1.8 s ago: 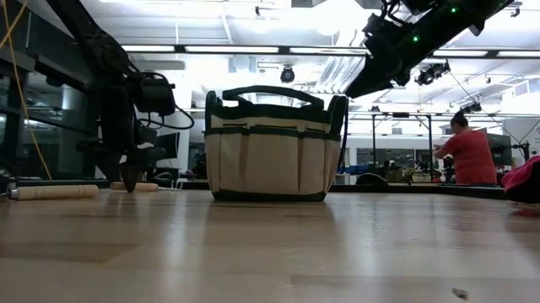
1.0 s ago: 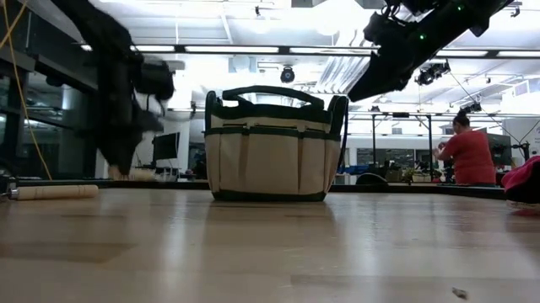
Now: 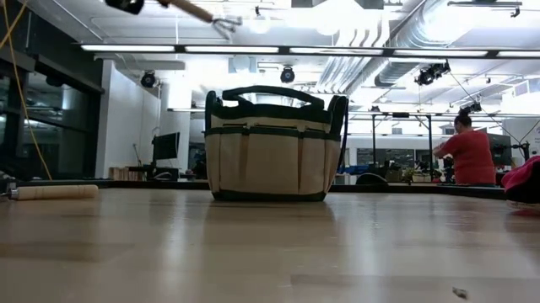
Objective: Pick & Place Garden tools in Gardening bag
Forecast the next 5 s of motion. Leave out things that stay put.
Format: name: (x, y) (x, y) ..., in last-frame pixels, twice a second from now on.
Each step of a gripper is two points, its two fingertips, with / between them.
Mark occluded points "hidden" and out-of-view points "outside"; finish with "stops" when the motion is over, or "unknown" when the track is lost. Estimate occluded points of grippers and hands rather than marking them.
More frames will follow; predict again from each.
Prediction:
wooden-handled hand cultivator: (199, 13) (268, 19) (290, 14) (306, 11) (312, 12) (312, 16) hidden hidden hidden hidden hidden
robot's left gripper: (172, 7)/(176, 0) (240, 14)/(244, 6) outside (261, 0)/outside (266, 3)/outside (257, 6)/outside outside outside outside outside outside
robot's right gripper: outside outside (305, 27)/(305, 8) (302, 28)/(301, 19) (303, 29)/(303, 29) (307, 43)/(307, 43) (309, 3)/(309, 3) outside outside stops

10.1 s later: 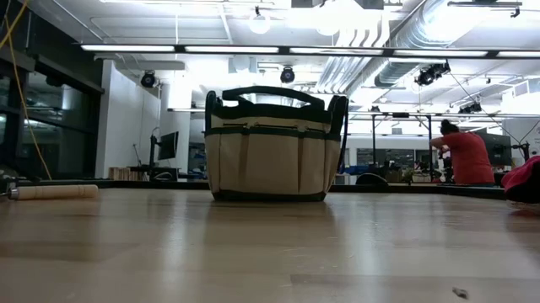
wooden-handled hand cultivator: hidden (301, 2) (290, 5) (279, 36) (280, 65) (276, 74) (275, 80) (276, 87) (277, 94) stops
robot's left gripper: outside outside outside outside (288, 36)/(291, 33) (284, 45)/(286, 43) (284, 49)/(287, 47) (284, 49)/(287, 48) (285, 55)/(287, 54) (288, 71)/(290, 70) (289, 69)/(291, 68)
robot's right gripper: outside outside outside/(353, 12) (365, 15)/(358, 27) (366, 16)/(359, 28) (368, 21)/(361, 32) (368, 21)/(361, 32) (368, 21)/(361, 32) stops

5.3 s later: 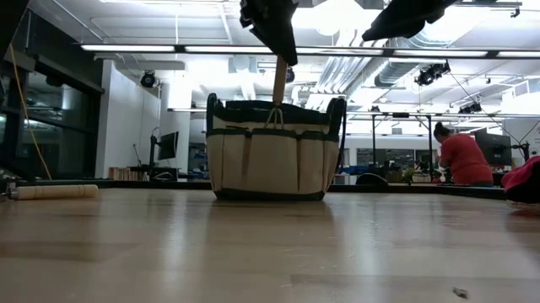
wooden-handled hand cultivator: (278, 96) (280, 114) (277, 119) (274, 122) (272, 127) (272, 125) (270, 124) (268, 125) (265, 127) stops
robot's left gripper: (288, 64)/(291, 65) (288, 91)/(290, 92) (286, 87)/(289, 89) (285, 88)/(287, 90) (282, 99)/(284, 101) (282, 100)/(286, 102) (276, 93)/(281, 96) (274, 93)/(279, 96) (269, 102)/(274, 105) (271, 100)/(275, 102) (274, 80)/(278, 81)

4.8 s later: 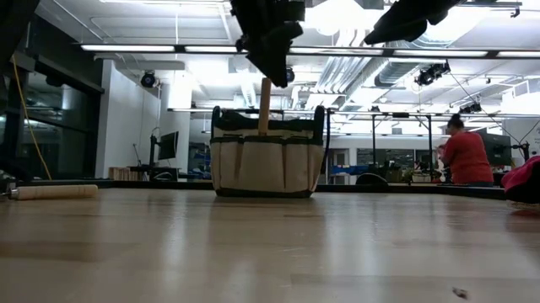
wooden-handled hand cultivator: (263, 127) (263, 127) (263, 127) (263, 127) (263, 127) (263, 128) (262, 131) (261, 134) (261, 132) (259, 136) (258, 138)
robot's left gripper: (277, 85)/(282, 87) (267, 72)/(268, 73) (254, 82)/(254, 82) (246, 106)/(246, 106) (261, 114)/(261, 114) (265, 109)/(265, 109) (261, 110)/(261, 110) (268, 111)/(268, 111) (273, 85)/(273, 85) (262, 84)/(262, 84) (261, 84)/(261, 84)
robot's right gripper: (375, 30)/(367, 41) (378, 35)/(369, 46) (381, 40)/(373, 51) (385, 45)/(376, 55) (382, 43)/(374, 54) stops

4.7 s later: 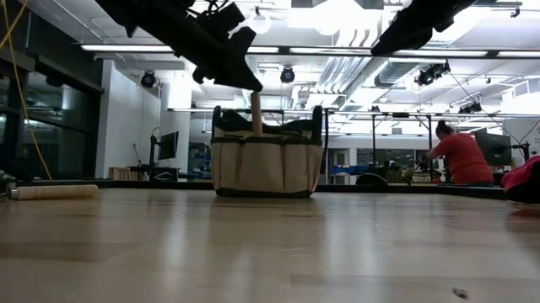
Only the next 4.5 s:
robot's left gripper: (259, 87)/(259, 87) (260, 85)/(260, 85) (259, 90)/(259, 90) (257, 83)/(257, 83) (248, 67)/(248, 67) (249, 98)/(249, 98) (252, 96)/(252, 96) (243, 92)/(243, 92) (256, 101)/(256, 101) (256, 107)/(256, 107)

